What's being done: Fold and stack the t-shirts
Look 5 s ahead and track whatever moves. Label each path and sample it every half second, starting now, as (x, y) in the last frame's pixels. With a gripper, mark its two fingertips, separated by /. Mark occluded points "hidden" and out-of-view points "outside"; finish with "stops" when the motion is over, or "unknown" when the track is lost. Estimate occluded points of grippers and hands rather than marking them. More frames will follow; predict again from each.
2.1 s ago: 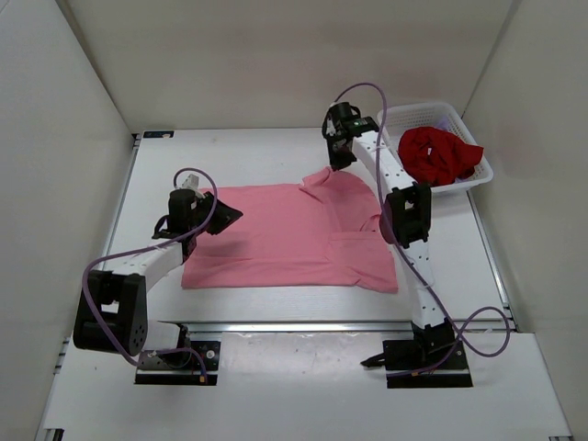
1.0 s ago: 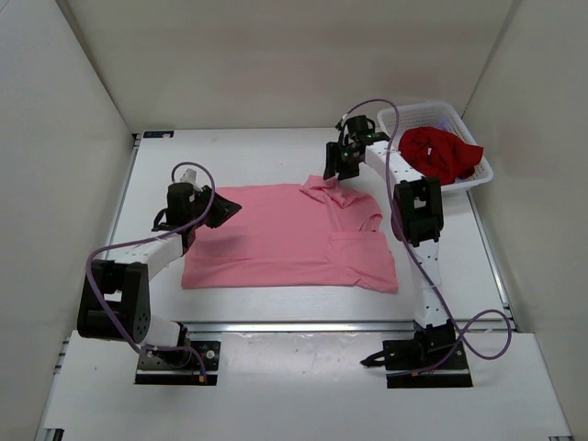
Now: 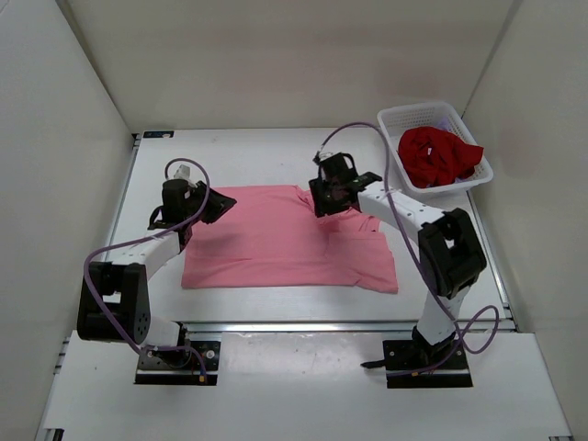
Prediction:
robot's left gripper: (232, 204)/(235, 200) (223, 202)/(226, 198) (217, 194)/(221, 189) (217, 194)/(220, 189) (217, 194)/(221, 189) (219, 194)/(223, 190) (220, 195)/(224, 191) (212, 194)/(219, 187) (186, 196)/(199, 186) (181, 191)/(194, 183) (185, 189)/(196, 184)
robot's right gripper: (318, 212)/(327, 210) (321, 209)/(328, 208) (330, 222)/(338, 222) (329, 222)/(335, 223) (328, 228)/(334, 228) (330, 230)/(336, 231) (329, 227)/(333, 228) (330, 227)/(332, 227) stops

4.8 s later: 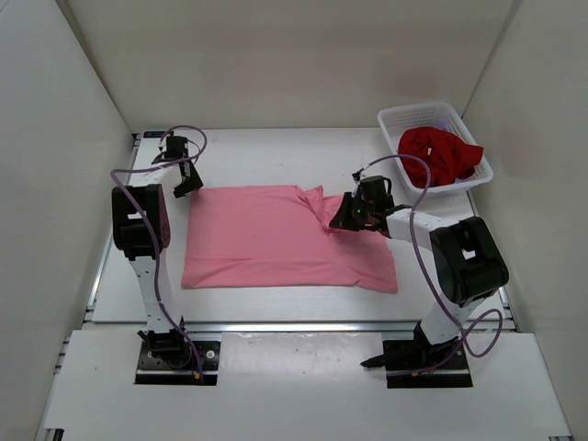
pink t-shirt: (289, 239) (289, 239) (289, 239) (289, 239) (290, 241) (292, 249) stops
robot's left gripper: (184, 194)/(197, 188) (186, 190)/(197, 185) (191, 188)/(193, 187) (197, 192)/(197, 192) (190, 190)/(190, 190) (182, 208)/(182, 208) (181, 235)/(181, 235) (187, 222)/(196, 215) (254, 244)/(262, 242) stops
robot's right gripper: (330, 224)/(330, 224) (332, 221)/(332, 221) (334, 217)/(334, 217) (342, 196)/(342, 196) (370, 204)/(370, 204) (386, 236)/(386, 236) (389, 261)/(389, 261) (384, 256)/(389, 258) (350, 236)/(356, 238) (341, 237)/(346, 238) (343, 245)/(343, 245)

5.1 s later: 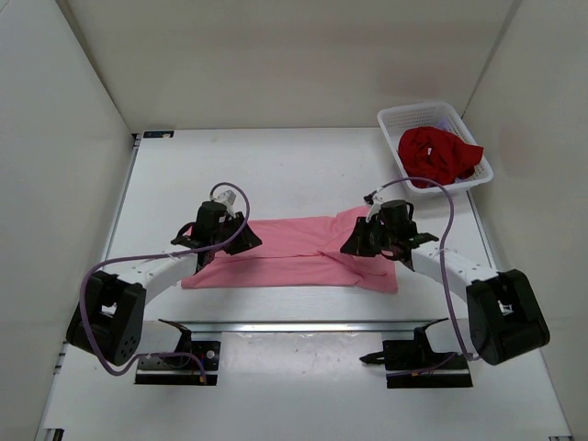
robot's left gripper: (255, 243)/(262, 241) (256, 241)/(263, 238) (266, 216)/(272, 213) (256, 224)/(261, 220) (245, 235)/(249, 230) (232, 228)/(236, 223) (245, 216)/(249, 212) (235, 225)/(239, 220) (234, 227)/(237, 222) (227, 230)/(230, 225) (222, 227)/(225, 221)
robot's right gripper: (340, 250)/(340, 250) (339, 279)/(342, 279) (374, 214)/(375, 214) (375, 215)/(378, 216) (387, 215)/(387, 215) (392, 215)/(392, 215) (386, 202)/(391, 205) (384, 205)/(390, 208) (383, 206)/(389, 210) (387, 213)/(387, 213) (390, 213)/(394, 216)

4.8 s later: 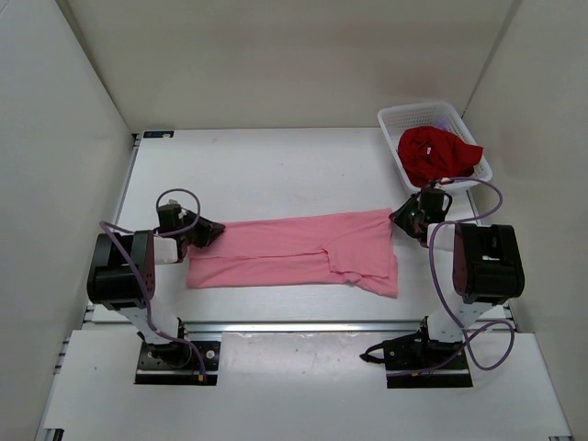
pink t-shirt: (297, 251) (297, 251) (293, 243) (275, 205) (275, 205) (275, 205) (307, 216) (311, 218) (311, 218) (311, 218) (310, 226)
robot's left gripper: (221, 230)/(223, 225) (231, 205)/(235, 199) (257, 236)/(263, 233) (250, 239)/(256, 236) (234, 237)/(239, 234) (232, 239)/(236, 237) (252, 254)/(261, 252) (256, 290)/(269, 289) (262, 294)/(274, 294) (269, 296)/(279, 296) (274, 301)/(274, 301)
robot's right gripper: (392, 215)/(392, 215) (389, 204)/(394, 207) (357, 249)/(357, 249) (301, 160)/(305, 161) (276, 226)/(283, 225) (274, 240)/(275, 240) (337, 241)/(338, 241) (338, 284)/(345, 286) (347, 285)/(355, 287) (339, 297)/(347, 300) (342, 305)/(342, 305)

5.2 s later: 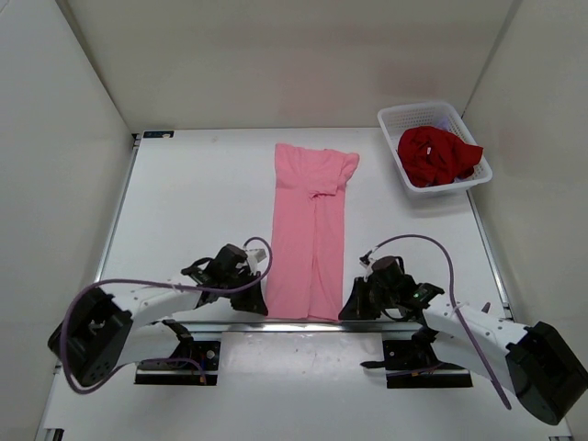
pink t-shirt: (309, 231) (310, 215) (311, 201) (311, 198) (311, 198) (311, 200) (309, 203) stops
robot's left gripper: (267, 312)/(267, 312) (274, 257)/(274, 257) (273, 201)/(273, 201) (275, 198)/(281, 196) (281, 207)/(289, 203) (279, 243)/(285, 239) (278, 249)/(285, 246) (267, 245)/(279, 239) (266, 254)/(277, 249) (273, 253)/(277, 251) (274, 254)/(274, 254)
robot's right gripper: (339, 317)/(339, 317) (345, 249)/(345, 249) (345, 205)/(345, 205) (346, 198)/(347, 198) (327, 183)/(327, 183) (301, 215)/(301, 215) (306, 185)/(306, 185) (329, 223)/(329, 223) (342, 242)/(342, 242) (341, 249)/(346, 250) (340, 256)/(340, 256)

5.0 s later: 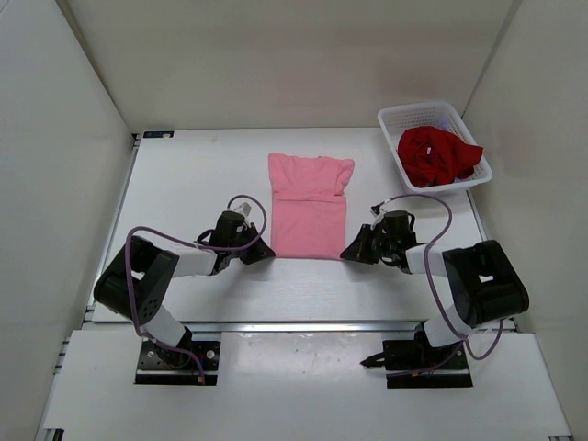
pink t-shirt: (310, 206) (305, 246) (307, 225) (310, 217) (310, 215) (313, 213) (211, 169) (150, 159) (141, 159) stops
robot's left gripper: (274, 254)/(274, 254) (257, 286)/(257, 286) (267, 202)/(267, 201) (275, 190)/(278, 189) (247, 208)/(268, 197) (289, 204)/(289, 204) (184, 167)/(192, 158) (185, 200)/(199, 179) (292, 205)/(301, 203) (289, 271)/(305, 272) (288, 267)/(304, 268)
robot's right gripper: (340, 256)/(340, 256) (335, 301)/(335, 301) (345, 207)/(345, 207) (347, 197)/(347, 197) (345, 202)/(353, 205) (337, 230)/(345, 232) (335, 243)/(343, 244) (327, 250)/(332, 251) (375, 153)/(376, 153) (425, 138)/(440, 145) (428, 131)/(428, 131)

